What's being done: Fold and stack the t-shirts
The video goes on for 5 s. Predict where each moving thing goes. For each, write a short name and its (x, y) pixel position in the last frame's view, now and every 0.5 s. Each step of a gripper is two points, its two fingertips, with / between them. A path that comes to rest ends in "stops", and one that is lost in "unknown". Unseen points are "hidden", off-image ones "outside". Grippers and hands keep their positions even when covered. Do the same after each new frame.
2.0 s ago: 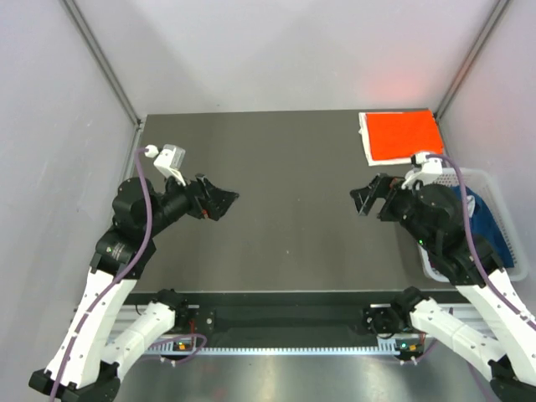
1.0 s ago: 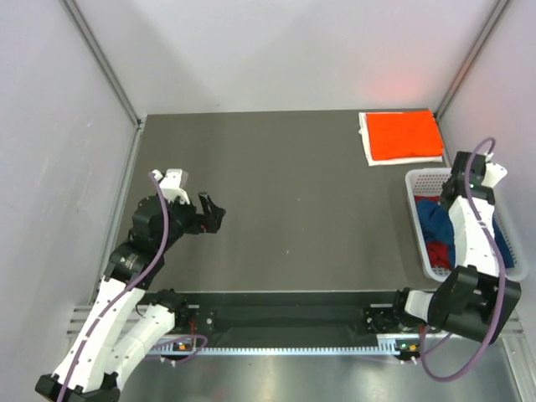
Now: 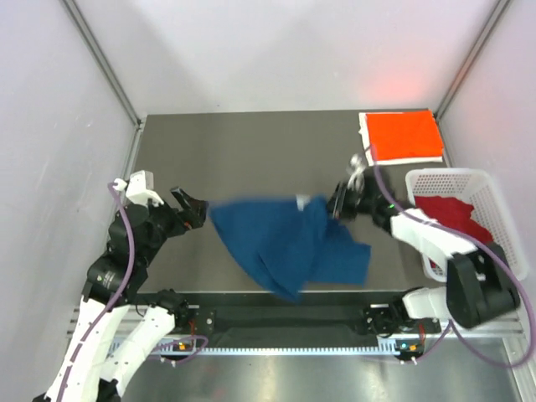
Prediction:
blue printed t-shirt: (289, 243) (310, 270) (310, 271) (306, 256) (288, 191) (294, 216) (286, 225) (282, 227) (284, 201) (303, 128) (284, 214)
robot's left gripper: (180, 209)/(206, 201) (209, 233)/(233, 222) (245, 259)/(265, 254) (262, 261)/(262, 261) (214, 155)/(214, 155) (208, 204)/(208, 204) (214, 218)/(214, 218) (219, 222)/(219, 222) (206, 159)/(206, 159) (196, 172)/(196, 172) (214, 242)/(216, 241)
robot's right gripper: (318, 210)/(320, 211) (325, 212)/(342, 214) (337, 231)/(356, 235) (361, 255)/(363, 256) (359, 146)/(359, 146) (359, 247)/(362, 248) (322, 183)/(336, 186) (304, 181)/(312, 185) (335, 119)/(335, 119) (388, 159)/(388, 159) (374, 242)/(383, 246)

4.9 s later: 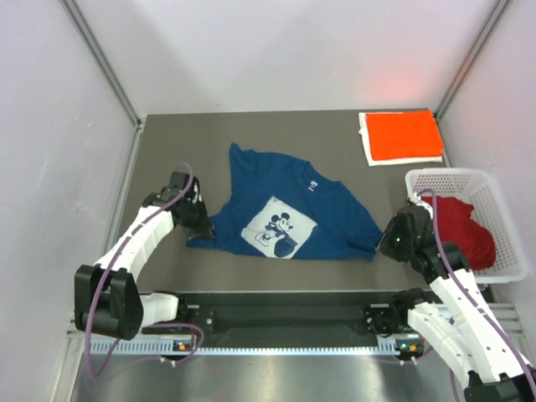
blue printed t-shirt: (284, 214) (284, 214) (284, 214) (286, 215) (293, 220) (294, 223) (295, 226) stops
robot's left gripper: (213, 236)/(213, 236) (205, 213)/(218, 205) (186, 219)/(198, 209) (193, 217)/(204, 208) (197, 217)/(207, 208) (219, 217)/(231, 210) (243, 198)/(254, 192) (268, 204)/(279, 199) (265, 212)/(275, 208) (255, 236)/(264, 232) (246, 222)/(257, 218)
robot's right gripper: (376, 244)/(381, 246) (328, 167)/(342, 169) (298, 162)/(310, 161) (315, 166)/(315, 166) (353, 204)/(353, 204) (343, 214)/(357, 215) (301, 164)/(307, 163) (303, 170)/(304, 170) (325, 161)/(325, 161) (318, 183)/(318, 183) (308, 177)/(308, 177)

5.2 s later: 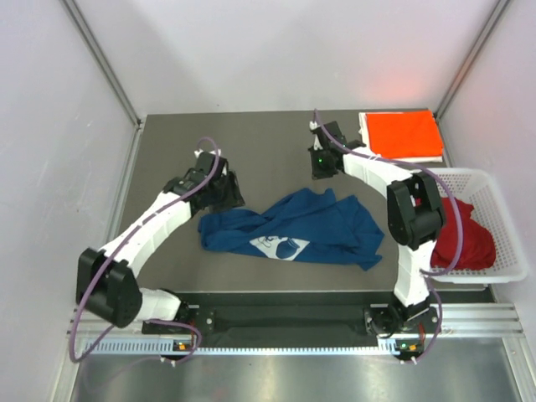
blue printed t-shirt: (296, 230) (296, 230) (296, 230) (296, 230) (297, 228) (297, 228) (293, 220) (288, 211) (287, 209) stops
robot's left gripper: (230, 208)/(244, 204) (246, 209)/(259, 205) (250, 207)/(262, 204) (246, 208)/(258, 204) (200, 214)/(215, 209) (206, 227)/(211, 225) (189, 146)/(189, 146) (203, 239)/(210, 235) (186, 219)/(197, 210) (193, 241)/(203, 231) (199, 230)/(199, 230)
robot's right gripper: (313, 178)/(314, 178) (328, 188)/(340, 189) (325, 189)/(333, 191) (328, 191)/(328, 191) (345, 176)/(345, 176) (344, 181)/(344, 181) (363, 107)/(363, 107) (371, 195)/(371, 195) (370, 221)/(370, 221) (369, 220)/(369, 220) (370, 213)/(370, 213)

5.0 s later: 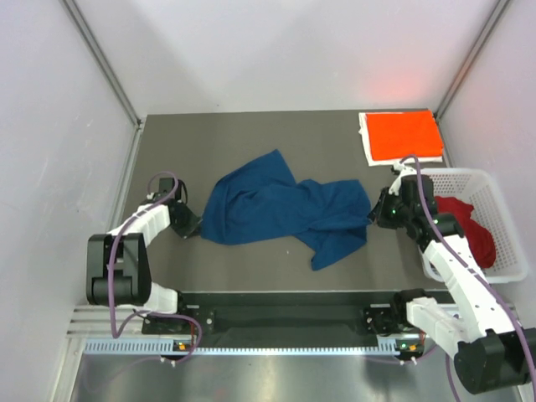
blue printed t-shirt: (287, 209) (289, 158) (289, 197) (282, 166) (291, 230) (278, 273) (263, 243) (262, 219) (263, 189) (262, 194) (261, 199)
robot's left gripper: (199, 231)/(199, 231) (135, 114)/(135, 114) (174, 196)/(174, 196) (137, 113)/(137, 113) (100, 149)/(100, 149) (109, 141)/(109, 141) (169, 174)/(169, 174) (173, 146)/(173, 146) (178, 128)/(178, 128) (174, 138)/(174, 138) (180, 148)/(180, 148)
robot's right gripper: (369, 215)/(369, 215) (407, 113)/(407, 113) (379, 172)/(379, 172) (413, 98)/(413, 98) outside outside (344, 119)/(344, 119) (325, 103)/(325, 103) (319, 86)/(319, 86) (321, 119)/(321, 119) (320, 121)/(320, 121)

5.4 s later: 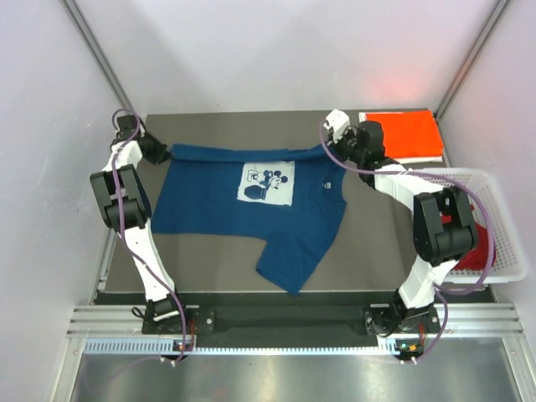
robot's left gripper: (172, 156)/(172, 156) (172, 165)/(172, 165) (173, 175)/(173, 175) (172, 176)/(172, 176) (169, 177)/(169, 177) (165, 181)/(172, 175) (170, 168)/(178, 160) (170, 161)/(176, 155) (168, 160)/(175, 154) (172, 152)/(180, 145) (186, 160)/(193, 154)
robot's right gripper: (328, 143)/(328, 143) (332, 153)/(332, 153) (335, 166)/(335, 166) (335, 170)/(335, 170) (329, 179)/(329, 179) (326, 195)/(330, 190) (306, 174)/(311, 170) (301, 180)/(306, 177) (304, 181)/(310, 177) stops

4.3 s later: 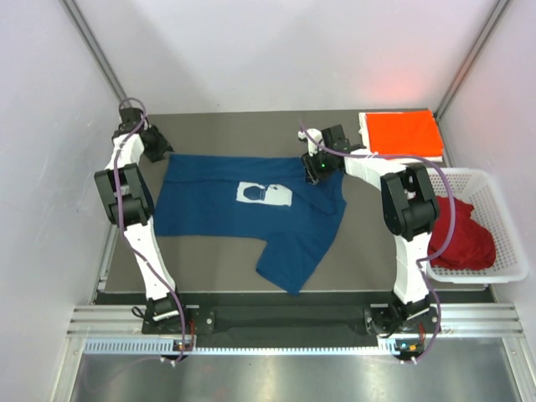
robot's left gripper: (166, 157)/(174, 150) (186, 157)/(194, 151) (185, 160)/(192, 154) (183, 157)/(191, 151) (181, 159)/(189, 153) (235, 171)/(245, 166) (275, 202)/(284, 198) (279, 211)/(288, 207) (280, 212)/(288, 208) (284, 209)/(284, 209) (280, 211)/(280, 211)
robot's right gripper: (306, 181)/(313, 177) (305, 179)/(312, 175) (308, 179)/(309, 179) (300, 183)/(300, 183) (280, 205)/(284, 202) (320, 203)/(329, 203) (327, 213)/(334, 216) (325, 211)/(332, 215) stops

